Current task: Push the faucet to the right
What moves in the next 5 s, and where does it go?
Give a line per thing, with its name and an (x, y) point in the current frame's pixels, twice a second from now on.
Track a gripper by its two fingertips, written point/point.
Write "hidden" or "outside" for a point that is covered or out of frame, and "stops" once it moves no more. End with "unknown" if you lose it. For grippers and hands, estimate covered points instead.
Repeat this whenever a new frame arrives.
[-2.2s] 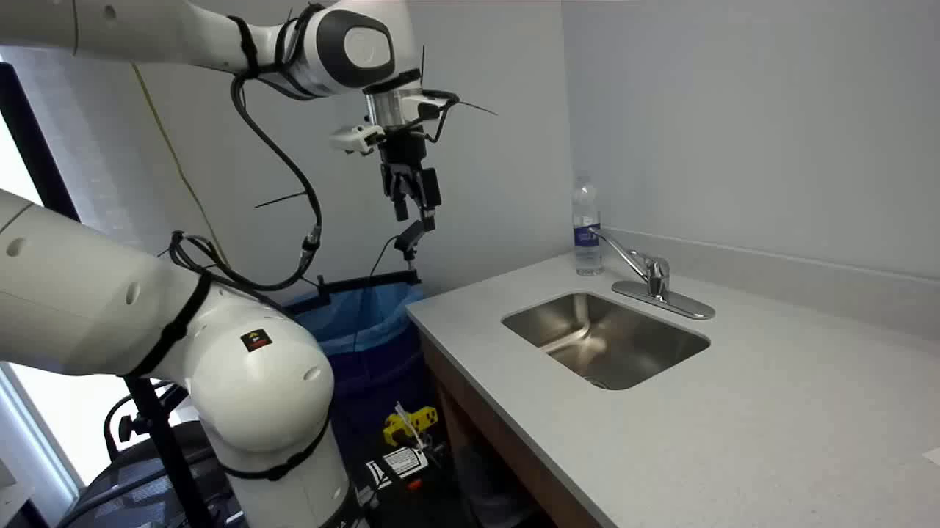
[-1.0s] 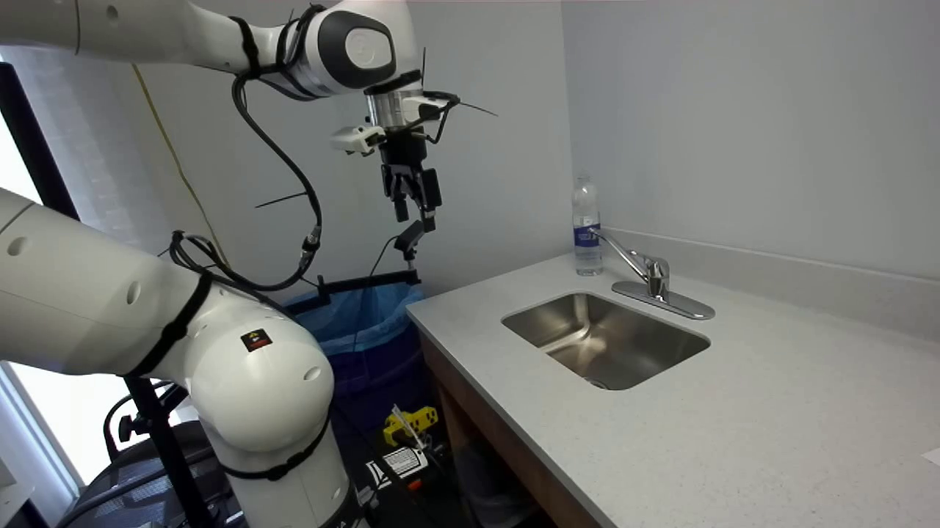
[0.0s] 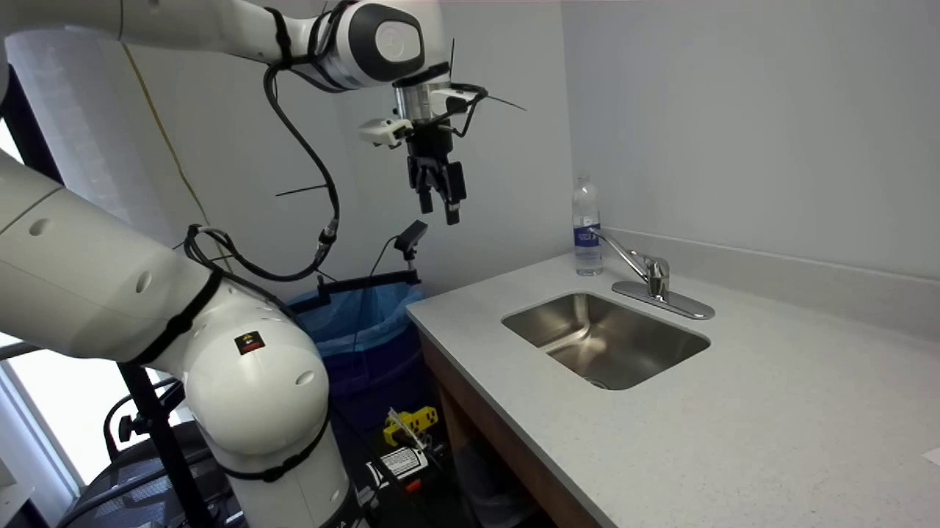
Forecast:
gripper: (454, 222)/(430, 213) (495, 208)/(468, 201) (528, 198)/(496, 196) (531, 196)/(499, 194) (539, 205)/(508, 202) (573, 215)/(543, 212) (595, 212)/(567, 210) (599, 204)/(572, 201) (600, 203)/(573, 200) (605, 211)/(578, 207) (611, 219)/(584, 215)

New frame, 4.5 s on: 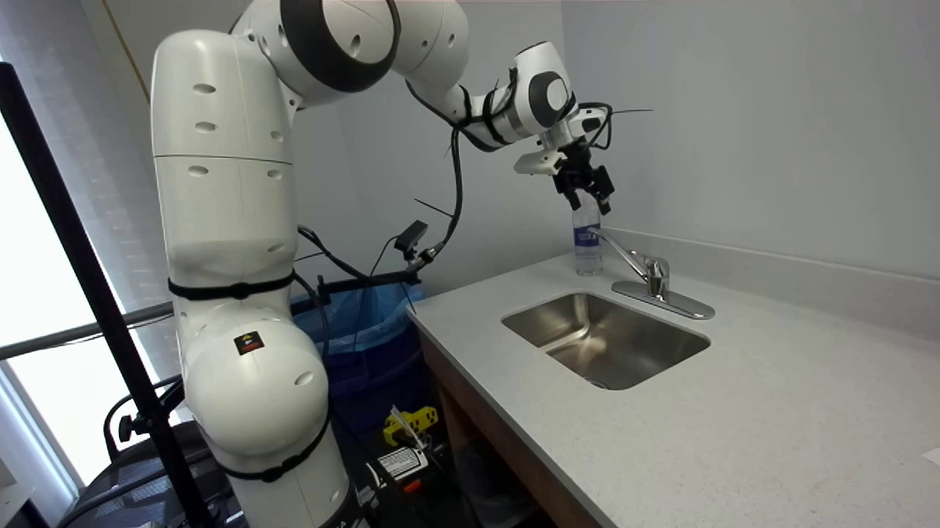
gripper: (606, 212)/(579, 208) (611, 220)/(584, 215) (621, 222)/(594, 218) (626, 221)/(600, 217) (635, 224)/(609, 220) (632, 236)/(608, 231) (630, 238)/(607, 232) (627, 239)/(604, 233) (623, 241)/(599, 235) (616, 243)/(592, 238) (611, 246)/(586, 241)

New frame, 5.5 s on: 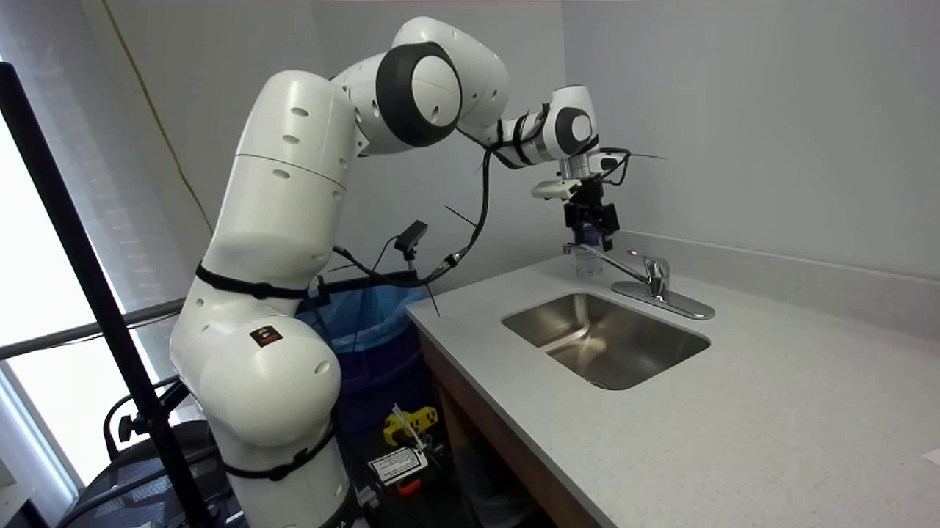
chrome faucet spout: (607, 260) (607, 261) (607, 263) (608, 263) (611, 265) (616, 267) (622, 269) (628, 271) stops
gripper: (608, 249)/(583, 245) (607, 253)/(582, 248) (609, 258)/(585, 253) (617, 263)/(593, 258) (620, 266)/(597, 260) (631, 272)/(609, 265) (640, 274)/(619, 267) (650, 274)/(631, 266) (675, 282)/(656, 275) (676, 267)/(658, 259) (646, 261)/(627, 255)

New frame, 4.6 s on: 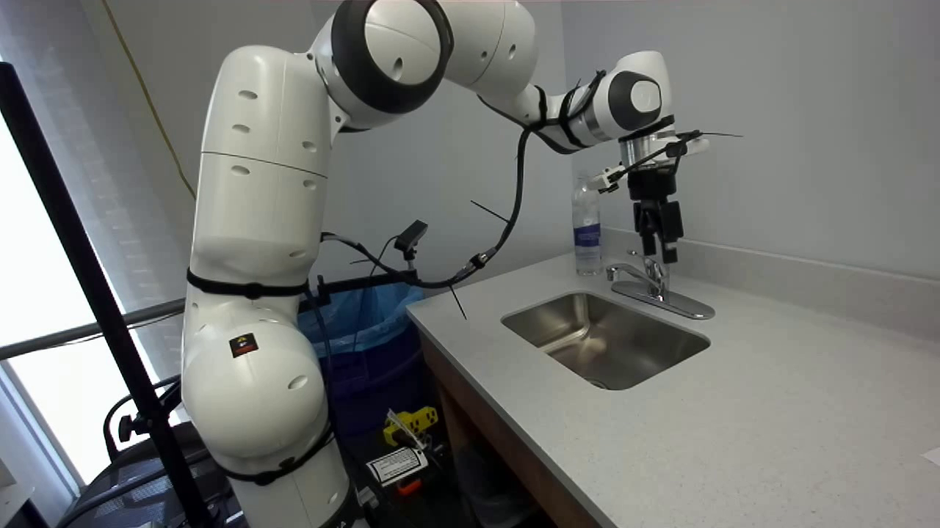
chrome faucet spout: (630, 271) (630, 271) (630, 271) (640, 272) (649, 273) (659, 275) (671, 276) (688, 273) (702, 269) (710, 266) (718, 262)
gripper: (671, 263)/(653, 256) (641, 264)/(621, 258) (630, 276)/(609, 271) (636, 282)/(615, 278) (646, 283)/(626, 280) (673, 283)/(653, 280) (684, 278)/(665, 277) (700, 277)/(682, 277) (720, 273)/(702, 273) (733, 268)/(713, 266) (739, 267)/(719, 263)

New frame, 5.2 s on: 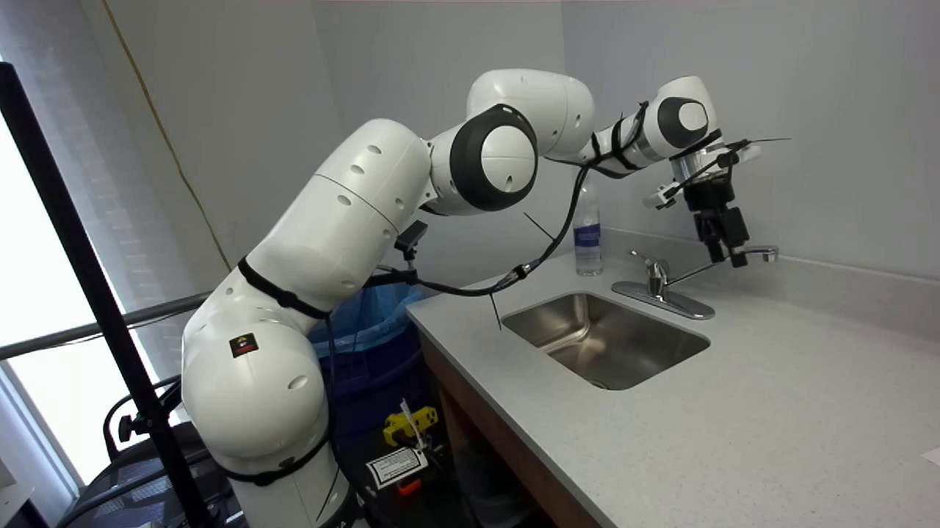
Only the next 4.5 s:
gripper: (741, 266)/(721, 262) (748, 249)/(726, 243) (746, 231)/(724, 224) (721, 188)/(699, 182) (677, 165)/(655, 160) (646, 160)/(623, 157) (637, 173)/(612, 169) (650, 173)/(619, 169) stops

